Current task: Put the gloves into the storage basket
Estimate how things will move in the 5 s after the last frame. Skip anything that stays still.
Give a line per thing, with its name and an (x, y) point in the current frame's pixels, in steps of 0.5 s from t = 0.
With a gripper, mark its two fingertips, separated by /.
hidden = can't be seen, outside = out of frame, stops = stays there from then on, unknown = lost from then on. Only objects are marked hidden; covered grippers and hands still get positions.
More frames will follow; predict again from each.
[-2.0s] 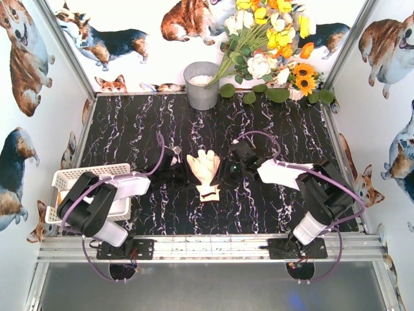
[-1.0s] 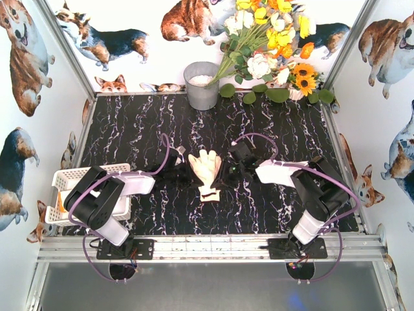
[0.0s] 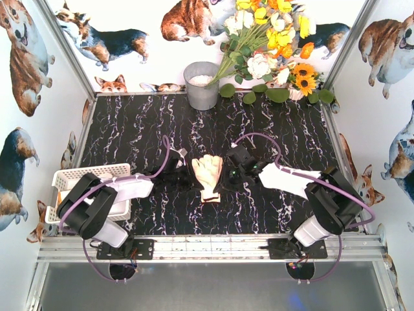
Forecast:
robot's left gripper: (204, 188)/(204, 188) (202, 192)/(202, 192) (196, 191)/(201, 189) (205, 190)/(206, 190) (205, 194)/(206, 193) (195, 163)/(203, 162) (193, 164)/(200, 162) (197, 164)/(202, 161) (200, 161)/(204, 158) (204, 157)/(205, 156) (206, 156)/(208, 155)
robot's right gripper: (215, 191)/(216, 191) (214, 193)/(219, 194) (217, 192)/(221, 194) (211, 192)/(213, 192) (214, 195)/(216, 195) (223, 176)/(228, 178) (223, 172)/(229, 175) (212, 174)/(215, 175) (212, 177)/(214, 178) stops

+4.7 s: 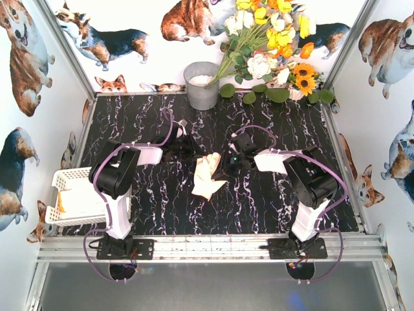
pair of cream gloves: (209, 176) (209, 176) (209, 176) (210, 176) (211, 176) (212, 176) (216, 181) (227, 192) stops
robot's left gripper: (204, 155)/(206, 154) (208, 154)/(209, 154) (212, 155)/(212, 155) (208, 151)/(214, 150) (200, 158)/(207, 157) (209, 186)/(212, 186) (201, 189)/(204, 189) (197, 180)/(205, 180) (194, 191)/(204, 187) (197, 191)/(206, 186) (203, 190)/(210, 186)
robot's right gripper: (212, 178)/(215, 179) (212, 178)/(215, 179) (212, 178)/(215, 179) (218, 170)/(223, 172) (221, 166)/(225, 167) (210, 159)/(213, 160) (220, 169)/(223, 170) (239, 187)/(244, 189) (225, 185)/(228, 186) (226, 193)/(228, 194) (226, 193)/(228, 194)

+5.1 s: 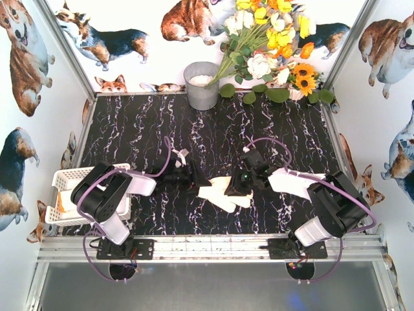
pair of cream gloves: (227, 192) (226, 191) (225, 190) (225, 190) (221, 191) (198, 193) (162, 195) (132, 192) (121, 188) (115, 187) (110, 190)
robot's left gripper: (204, 190)/(210, 186) (210, 190)/(216, 186) (211, 191)/(215, 188) (208, 191)/(210, 189) (206, 190)/(207, 190) (184, 191)/(184, 191) (145, 187)/(146, 187) (114, 183)/(114, 183) (101, 181)/(101, 181) (95, 184)/(95, 184) (91, 187)/(92, 186)
robot's right gripper: (226, 193)/(228, 194) (225, 193)/(227, 193) (223, 192)/(226, 193) (223, 192)/(225, 192) (222, 191)/(225, 192) (229, 184)/(237, 186) (243, 176)/(252, 179) (244, 179)/(253, 181) (244, 180)/(254, 182) (246, 178)/(256, 180) (248, 177)/(257, 179)

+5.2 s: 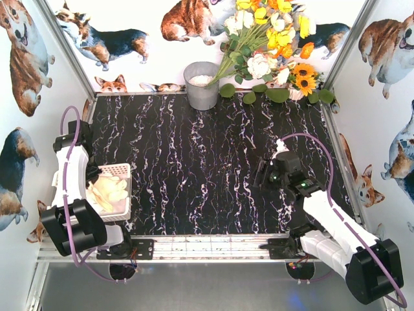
robot's left gripper: (90, 187)/(90, 187) (84, 186)/(84, 186) (80, 188)/(80, 188) (83, 190)/(83, 190) (81, 191)/(81, 191) (71, 193)/(82, 189) (64, 189)/(75, 181) (77, 196)/(83, 191) (77, 205)/(82, 198) (94, 156)/(115, 146) (109, 152)/(130, 148)
robot's right gripper: (248, 180)/(258, 182) (249, 180)/(259, 181) (250, 179)/(260, 181) (252, 179)/(262, 180) (253, 177)/(263, 179) (253, 177)/(264, 179) (253, 178)/(264, 180) (254, 178)/(265, 180) (255, 177)/(265, 179) (256, 170)/(271, 173) (280, 162)/(301, 168)

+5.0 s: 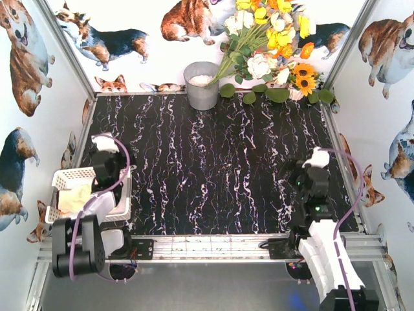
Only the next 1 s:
robot's left gripper: (110, 153)/(131, 149) (118, 152)/(139, 150) (119, 148)/(140, 146)
robot's right gripper: (280, 164)/(301, 168) (276, 163)/(298, 165) (269, 156)/(290, 155)

